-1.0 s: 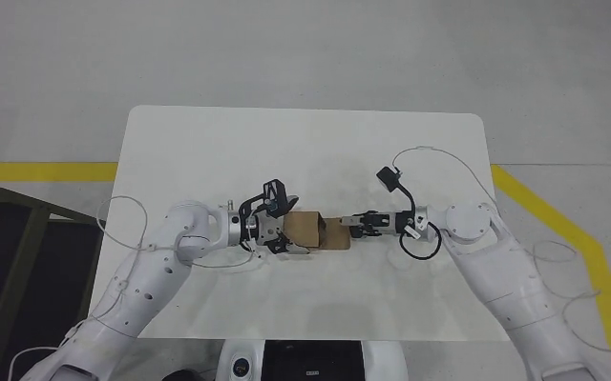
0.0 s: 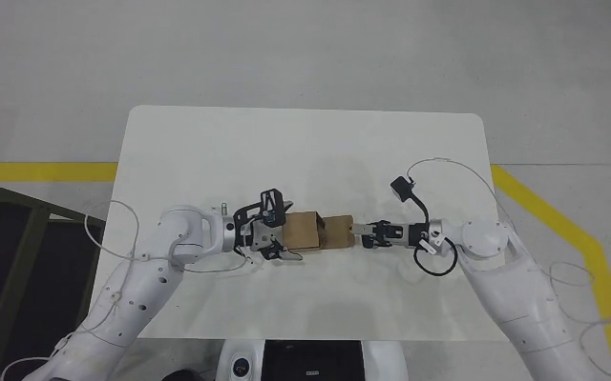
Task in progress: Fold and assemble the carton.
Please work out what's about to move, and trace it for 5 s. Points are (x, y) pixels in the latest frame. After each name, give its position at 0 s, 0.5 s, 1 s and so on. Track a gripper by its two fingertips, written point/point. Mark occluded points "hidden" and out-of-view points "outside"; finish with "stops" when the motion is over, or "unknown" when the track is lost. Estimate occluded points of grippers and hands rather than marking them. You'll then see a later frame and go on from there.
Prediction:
brown cardboard carton: (314, 231) (314, 230) (312, 229) (307, 229) (303, 231) (302, 231) stops
robot's right gripper: (351, 228)/(362, 236) (345, 226)/(356, 234) (334, 221)/(343, 228) (329, 217)/(332, 226) (320, 223)/(325, 228) (319, 229)/(323, 233) (319, 233)/(323, 237) (318, 234)/(322, 237) (321, 236)/(324, 238) (318, 235)/(320, 236) (309, 235)/(312, 236)

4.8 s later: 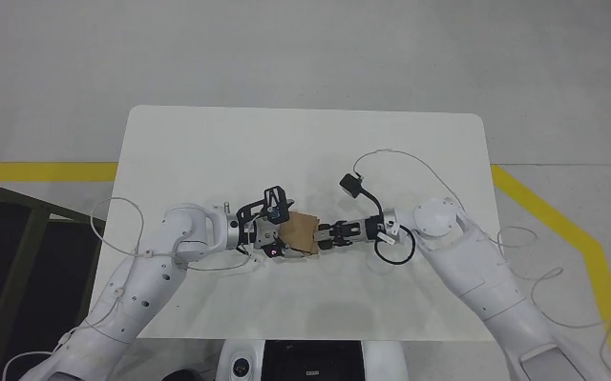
robot's left gripper: (290, 202)/(302, 257) (289, 202)/(301, 257) (289, 202)/(301, 257) (290, 202)/(302, 257) (290, 203)/(302, 258) (273, 189)/(287, 244) (239, 149)/(270, 186) (192, 125)/(231, 152) (164, 101)/(207, 123) stops
robot's right gripper: (312, 237)/(314, 238) (311, 232)/(315, 234) (320, 241)/(320, 241) (310, 253)/(310, 253) (306, 250)/(306, 250) (317, 241)/(317, 241) (333, 201)/(333, 201) (388, 148)/(390, 146) (390, 139)/(408, 122) (389, 149)/(420, 118) (389, 149)/(420, 118)

